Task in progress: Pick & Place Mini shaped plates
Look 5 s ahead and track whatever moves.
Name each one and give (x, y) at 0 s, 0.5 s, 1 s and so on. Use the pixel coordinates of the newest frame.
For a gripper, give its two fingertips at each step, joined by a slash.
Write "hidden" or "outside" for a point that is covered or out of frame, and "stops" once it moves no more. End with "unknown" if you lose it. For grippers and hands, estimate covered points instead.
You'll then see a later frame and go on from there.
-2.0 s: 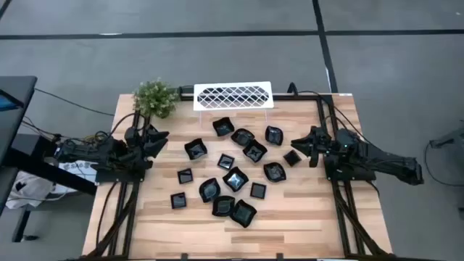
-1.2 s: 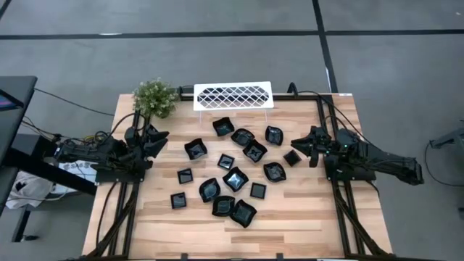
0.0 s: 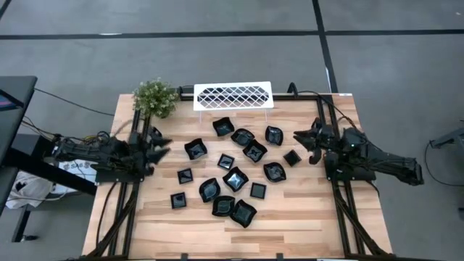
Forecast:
robot's left gripper: (173, 143)/(172, 151) (195, 153)/(194, 161) (193, 143)/(193, 151) (193, 142)/(193, 150) (193, 141)/(194, 149) (206, 149)/(207, 157) stops
robot's right gripper: (292, 135)/(293, 132) (319, 119)/(319, 115) (309, 110)/(311, 107) (275, 123)/(276, 120) (260, 136)/(261, 133) (256, 139)/(257, 136) (253, 140)/(255, 133) (257, 143)/(260, 136) stops

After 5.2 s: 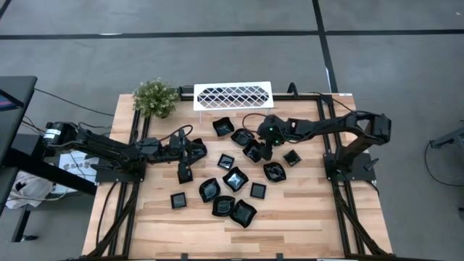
black wavy square bowl: (254, 151) (254, 151) (254, 151) (254, 151) (256, 151) (257, 151) (256, 150) (249, 140) (252, 100) (257, 87) (258, 90)
robot's right gripper: (255, 146)/(258, 139) (253, 146)/(256, 140) (254, 145)/(256, 140) (255, 144)/(256, 141) (255, 143)/(256, 142) (256, 143)/(256, 143) (254, 142)/(254, 142) (248, 129)/(248, 129) (254, 85)/(254, 85) (265, 77)/(265, 77) (264, 83)/(265, 83)

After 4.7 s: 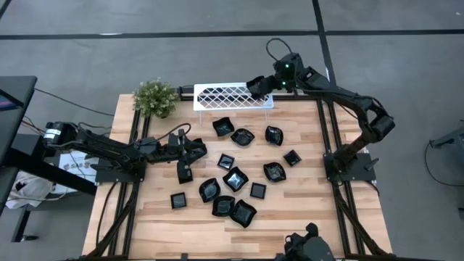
robot's left gripper: (205, 145)/(206, 153) (205, 145)/(206, 153) (205, 145)/(206, 153) (204, 148)/(204, 156) (207, 150)/(206, 158) (213, 142)/(213, 150) (212, 164)/(210, 172) (209, 167)/(208, 176) stops
robot's right gripper: (264, 80)/(264, 80) (265, 84)/(265, 84) (263, 83)/(266, 81) (274, 73)/(277, 70) (262, 116)/(264, 111) (260, 142)/(261, 137) (256, 163)/(256, 158) (244, 187)/(244, 182) (244, 199)/(244, 194) (245, 206)/(245, 201) (243, 206)/(245, 196)

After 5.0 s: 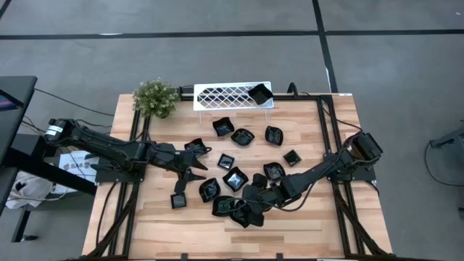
black wavy square bowl: (243, 213) (243, 213) (243, 213) (243, 214) (241, 218) (241, 218) (243, 218) (243, 198) (244, 154) (249, 122) (254, 89)
robot's right gripper: (243, 206)/(245, 196) (243, 209)/(245, 199) (244, 208)/(245, 200) (244, 208)/(245, 201) (244, 211)/(245, 204) (244, 209)/(245, 206) (245, 208)/(245, 208) (245, 194)/(245, 194) (254, 124)/(254, 123) (265, 83)/(265, 83) (261, 83)/(261, 83)

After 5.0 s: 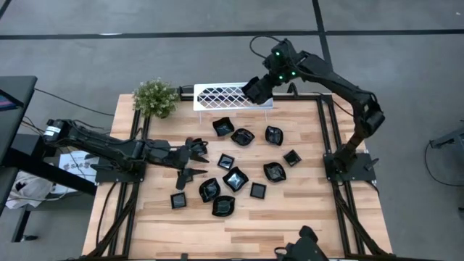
robot's left gripper: (209, 162)/(207, 171) (206, 160)/(205, 169) (206, 160)/(205, 169) (206, 160)/(205, 169) (206, 160)/(204, 169) (205, 161)/(204, 170) (205, 161)/(204, 170) (206, 161)/(204, 170) (205, 162)/(204, 170) (201, 166)/(200, 174) (199, 166)/(198, 174)
robot's right gripper: (261, 83)/(261, 83) (266, 82)/(266, 82) (266, 82)/(266, 82) (265, 83)/(267, 81) (267, 80)/(269, 78) (266, 100)/(267, 97) (265, 142)/(266, 139) (264, 147)/(265, 144) (260, 180)/(259, 177) stops

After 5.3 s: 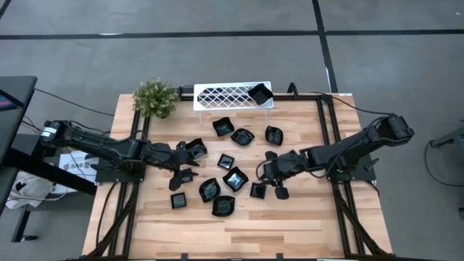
robot's right gripper: (259, 184)/(258, 181) (247, 187)/(246, 183) (240, 191)/(239, 188) (240, 191)/(238, 188) (241, 192)/(240, 188) (242, 192)/(241, 189) (242, 191)/(241, 188) stops

